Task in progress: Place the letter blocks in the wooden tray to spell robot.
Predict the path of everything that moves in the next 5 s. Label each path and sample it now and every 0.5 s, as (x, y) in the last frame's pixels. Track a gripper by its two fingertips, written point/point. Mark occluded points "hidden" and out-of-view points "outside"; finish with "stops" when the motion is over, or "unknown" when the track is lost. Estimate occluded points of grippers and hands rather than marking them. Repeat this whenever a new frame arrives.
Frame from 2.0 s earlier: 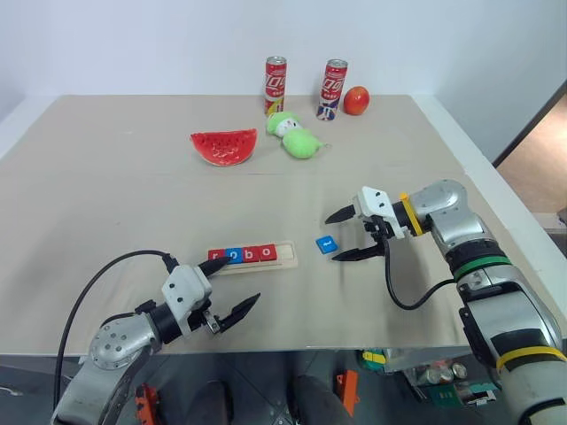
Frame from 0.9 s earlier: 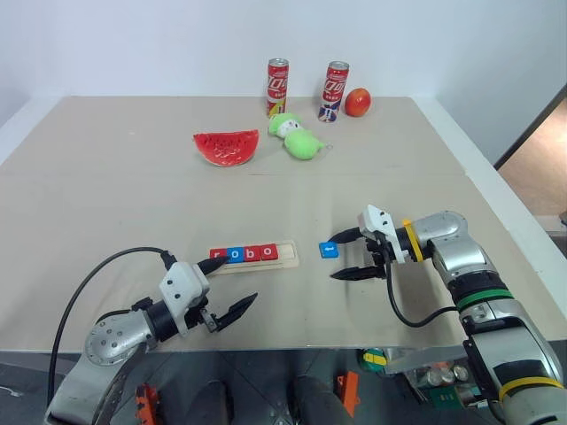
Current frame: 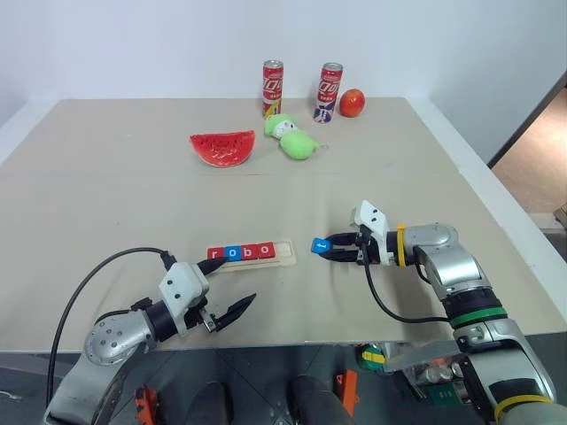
blue letter t block: (321, 246) (320, 244) (319, 245) (320, 245) (323, 244) (326, 242) (333, 236) (331, 231) (319, 232) stops
left gripper: (229, 258)/(257, 293) (228, 260)/(256, 296) (229, 259)/(257, 294) (230, 261)/(258, 295) (232, 260)/(259, 295) (233, 259)/(261, 295) (237, 259)/(263, 297) (241, 261)/(266, 299) (241, 264)/(266, 301) stops
right gripper: (323, 239)/(318, 254) (323, 238)/(316, 251) (320, 232)/(311, 237) (322, 214)/(306, 233) (326, 218)/(310, 237) (330, 230)/(318, 243) (338, 231)/(326, 238) (339, 227)/(324, 231) (331, 224)/(304, 228) (332, 206)/(306, 222) (321, 207)/(310, 236)

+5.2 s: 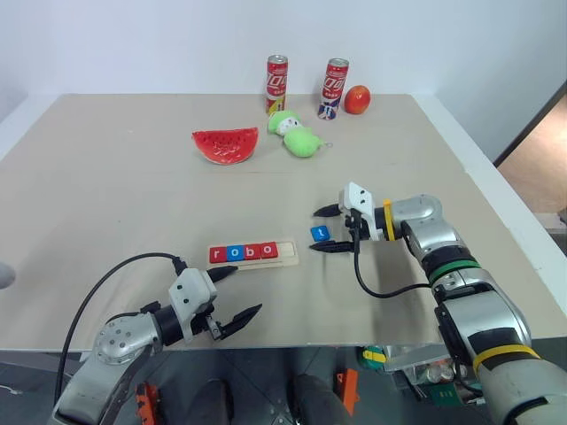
blue letter t block: (320, 234) (320, 234) (317, 240) (313, 242) (291, 237) (285, 246) stops
left gripper: (238, 267)/(262, 304) (237, 262)/(262, 298) (240, 260)/(264, 297) (241, 259)/(265, 297) (219, 246)/(250, 274) (220, 247)/(252, 273) (220, 248)/(252, 274) (220, 250)/(252, 276) (225, 251)/(257, 278) (224, 254)/(257, 282) (228, 255)/(260, 283)
right gripper: (313, 214)/(308, 247) (315, 223)/(311, 254) (322, 234)/(317, 252) (320, 236)/(315, 251) (296, 228)/(295, 247) (290, 237)/(291, 255) stops

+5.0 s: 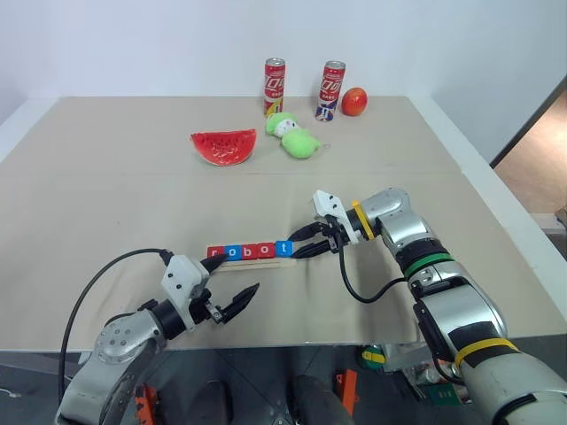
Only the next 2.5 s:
right gripper: (287, 239)/(291, 257) (285, 235)/(288, 265) (299, 194)/(290, 210) (291, 220)/(288, 222) (286, 231)/(284, 234) (283, 236)/(281, 238)

